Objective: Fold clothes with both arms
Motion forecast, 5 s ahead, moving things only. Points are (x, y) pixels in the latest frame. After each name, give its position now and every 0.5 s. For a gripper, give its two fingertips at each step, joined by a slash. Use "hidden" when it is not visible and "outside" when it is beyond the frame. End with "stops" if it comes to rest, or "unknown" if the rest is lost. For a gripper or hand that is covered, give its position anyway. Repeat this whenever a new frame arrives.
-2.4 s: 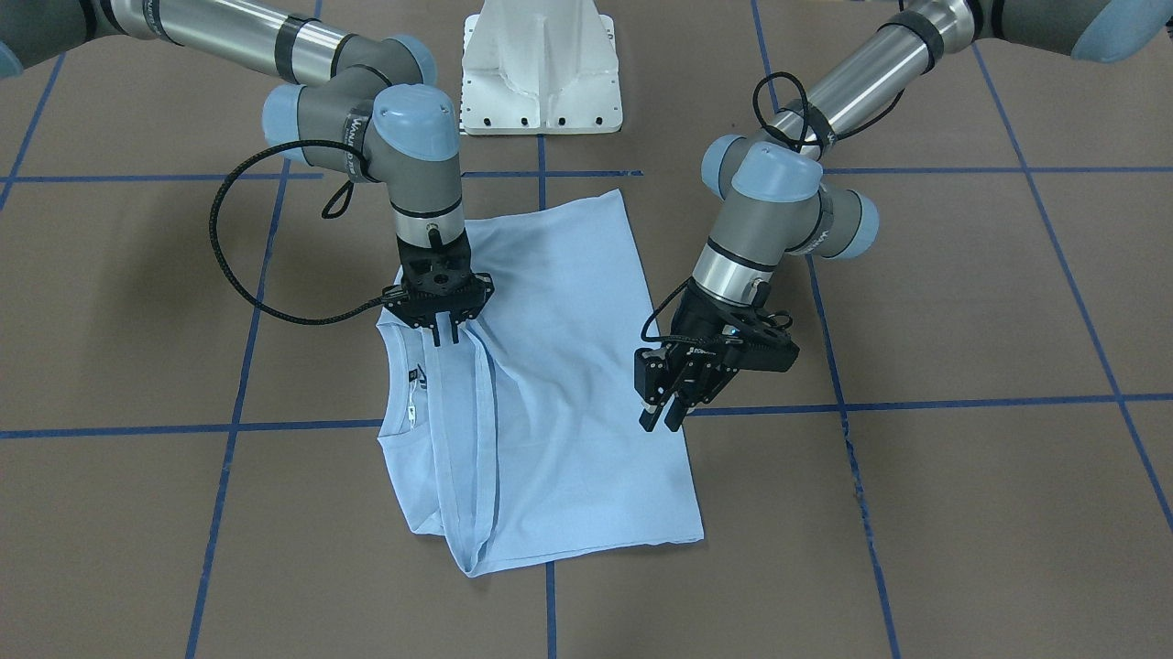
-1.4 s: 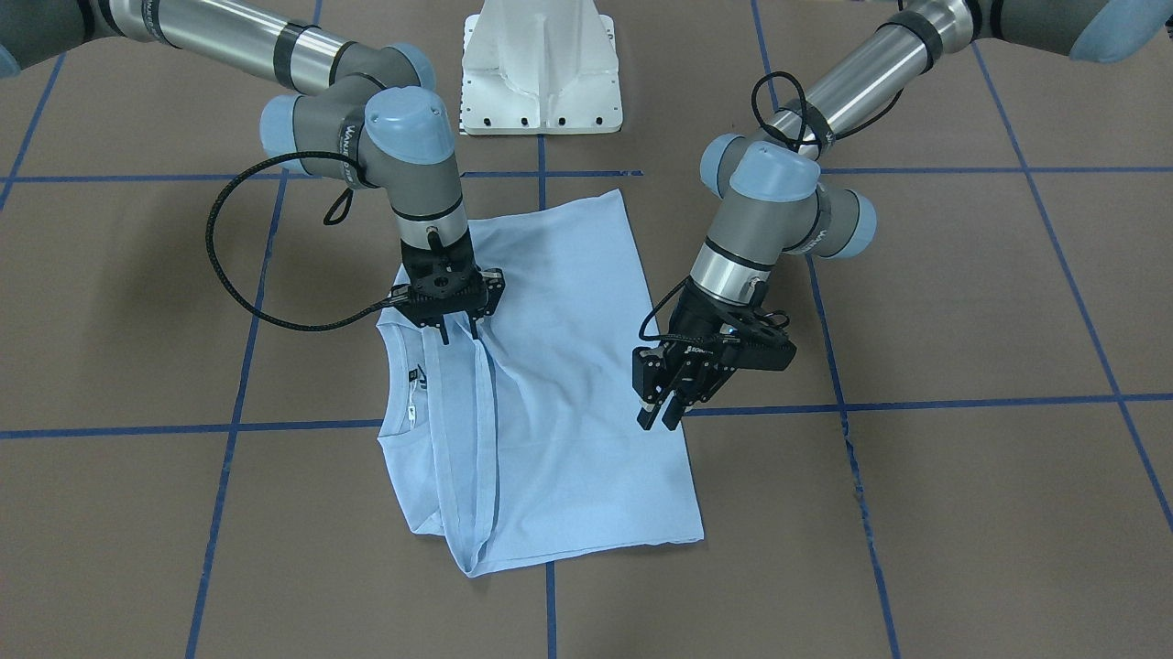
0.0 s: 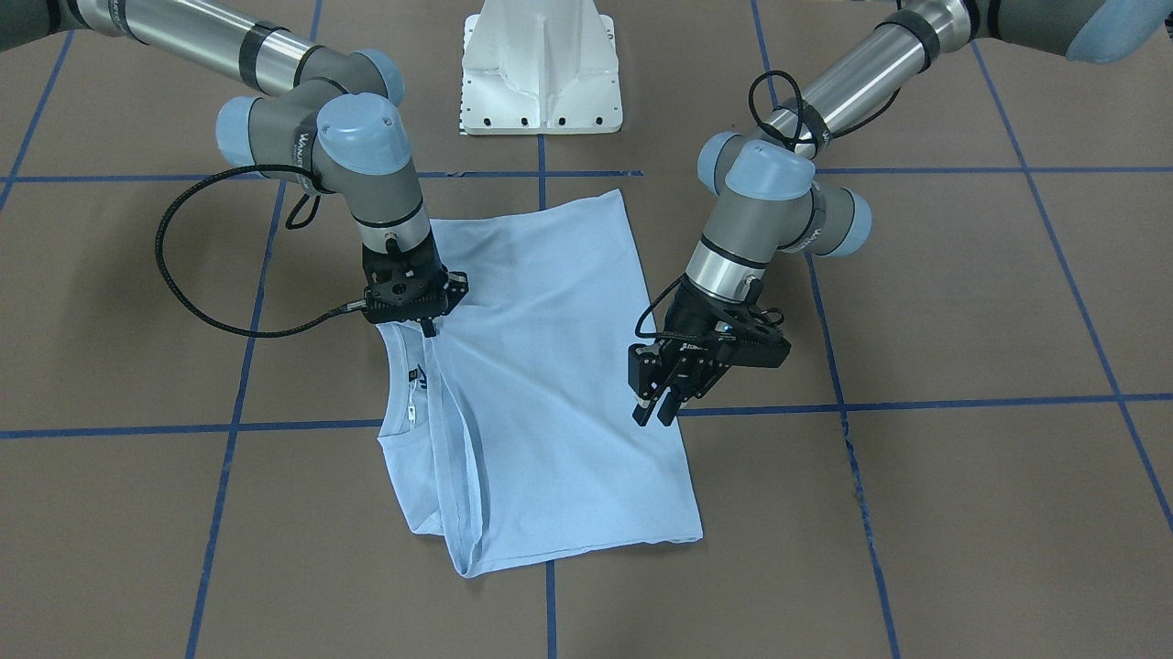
robot's left gripper: (660, 427)/(637, 427) (660, 427)/(636, 427) (650, 408)/(626, 406) (663, 384)/(640, 380) (676, 379)/(654, 375) stops
robot's right gripper: (431, 333)/(431, 333) (436, 326)/(428, 327) (467, 302)/(420, 301) (472, 283)/(421, 270) (463, 263)/(416, 248) (462, 255)/(416, 242) (452, 256)/(415, 245) (448, 255)/(413, 244) (443, 254)/(408, 243) (439, 253)/(408, 244) (414, 242)/(410, 240)

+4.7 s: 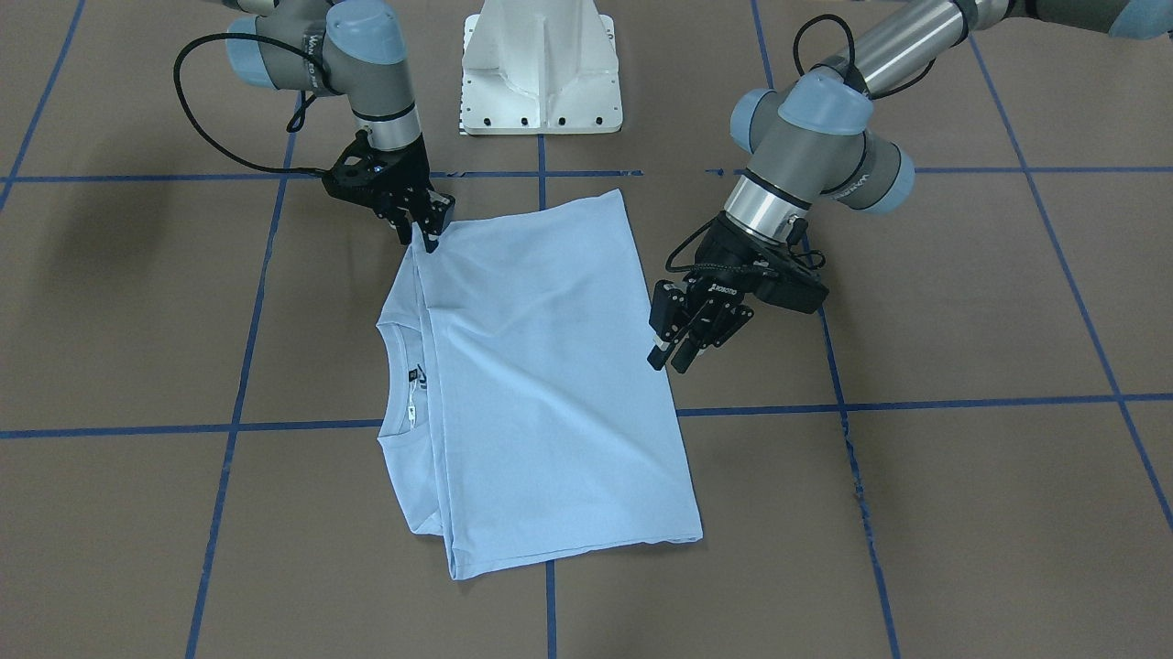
light blue T-shirt: (539, 388) (534, 383) (528, 376) (522, 365) (519, 360) (515, 356) (515, 355) (514, 330) (513, 297) (516, 281) (519, 294)
robot's left gripper: (674, 373)/(652, 370) (673, 373)/(651, 369) (673, 364)/(652, 360) (665, 273)/(644, 273) (635, 195)/(617, 199) (612, 177)/(594, 181) (608, 180)/(593, 184) (608, 185)/(607, 185) (591, 114)/(591, 114) (590, 81)/(590, 81) (616, 170)/(615, 170)
robot's right gripper: (432, 251)/(407, 244) (415, 238)/(413, 237) (422, 222)/(420, 222) (420, 208)/(418, 208) (417, 201)/(415, 201) (416, 200)/(414, 200) (417, 200)/(415, 200) (418, 198)/(416, 198) (419, 158)/(418, 158) (403, 143)/(402, 143) (416, 218)/(414, 218)

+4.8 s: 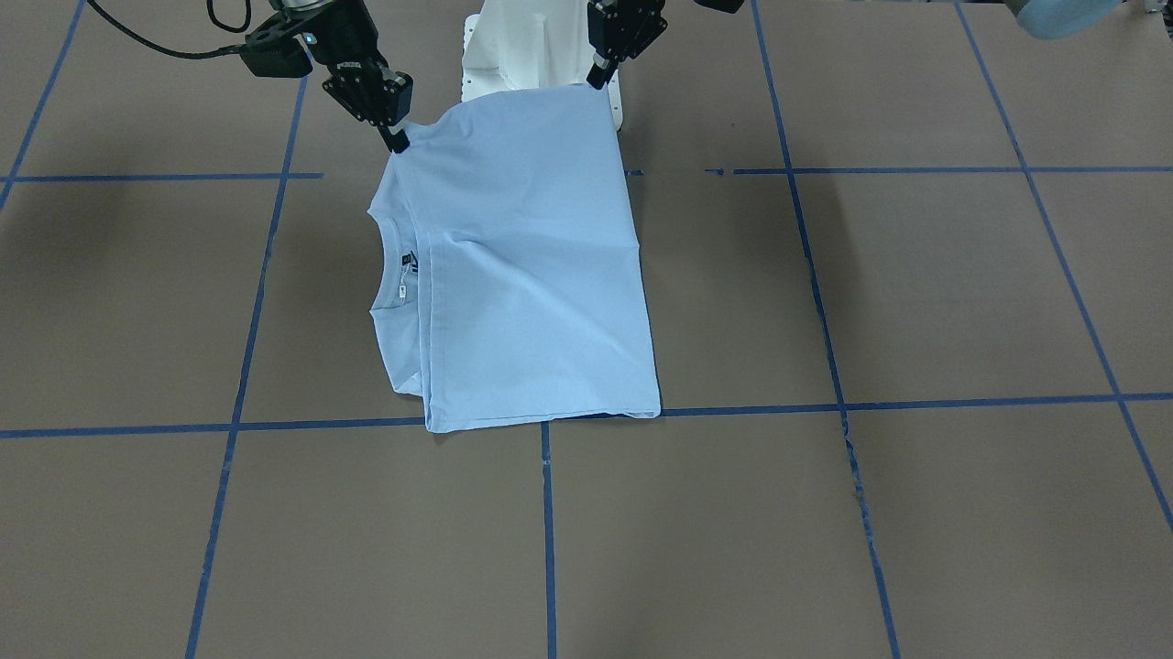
light blue T-shirt: (519, 275) (520, 328) (523, 344) (525, 355) (527, 365) stops
robot's left gripper: (604, 134)/(603, 134) (632, 230)/(630, 230) (660, 386)/(658, 386) (752, 485)/(725, 488) (833, 417)/(805, 414) (1131, 362)/(1095, 353) outside outside outside outside outside
robot's right gripper: (412, 186)/(411, 186) (415, 272)/(413, 272) (416, 387)/(412, 386) (365, 515)/(315, 507) (230, 496)/(156, 489) outside outside outside outside outside outside

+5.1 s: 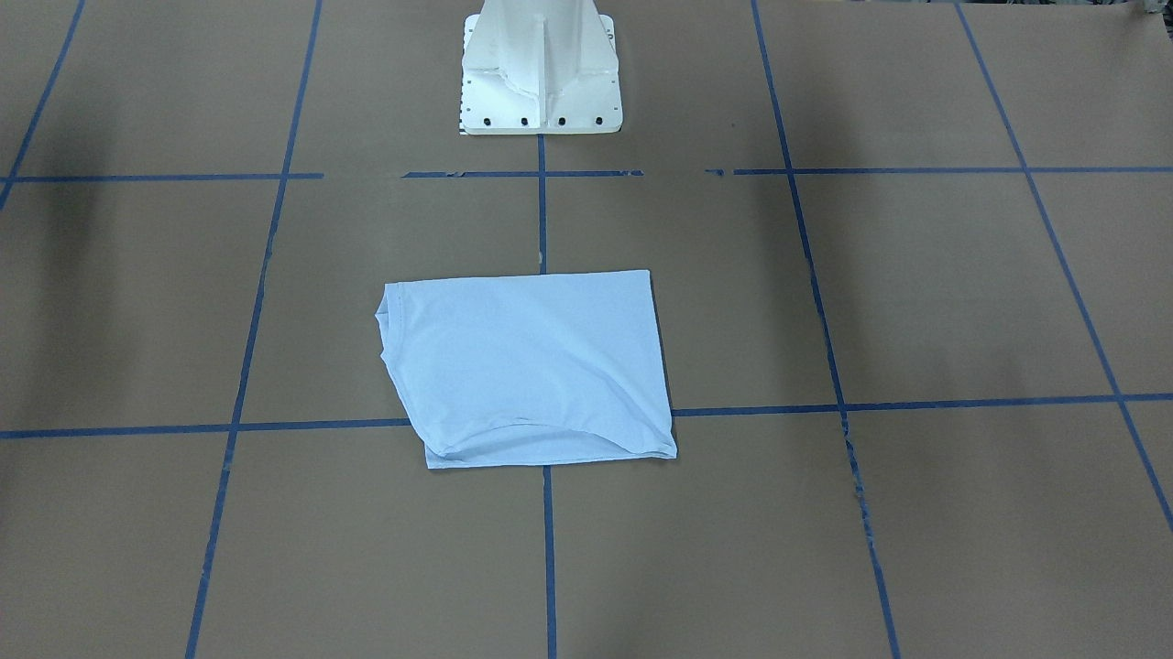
robot's left gripper: outside outside outside outside outside outside outside stops

